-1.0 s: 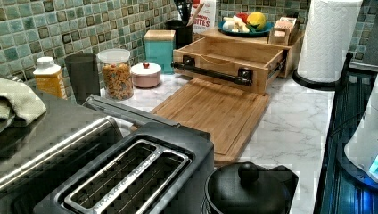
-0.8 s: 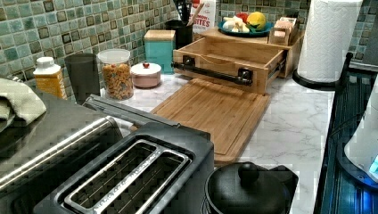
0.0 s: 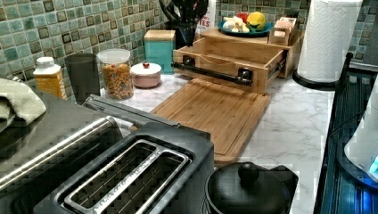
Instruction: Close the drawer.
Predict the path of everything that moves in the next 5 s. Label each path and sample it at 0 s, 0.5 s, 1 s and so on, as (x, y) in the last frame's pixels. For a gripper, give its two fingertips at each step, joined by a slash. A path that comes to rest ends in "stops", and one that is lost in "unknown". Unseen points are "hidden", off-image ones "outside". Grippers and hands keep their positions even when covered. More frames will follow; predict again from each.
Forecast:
wooden drawer with black handle: (228, 64) (228, 64) (228, 64) (228, 64) (230, 63) (234, 60) (238, 57) (245, 51) stops
black robot gripper: (184, 48)/(188, 47) (196, 68)/(199, 67) (193, 75)/(196, 74) (198, 81)/(201, 79) (205, 82)/(208, 81) (212, 78)/(215, 77) (219, 74)/(222, 73) (230, 66)/(233, 64) (233, 63)/(236, 62) stops

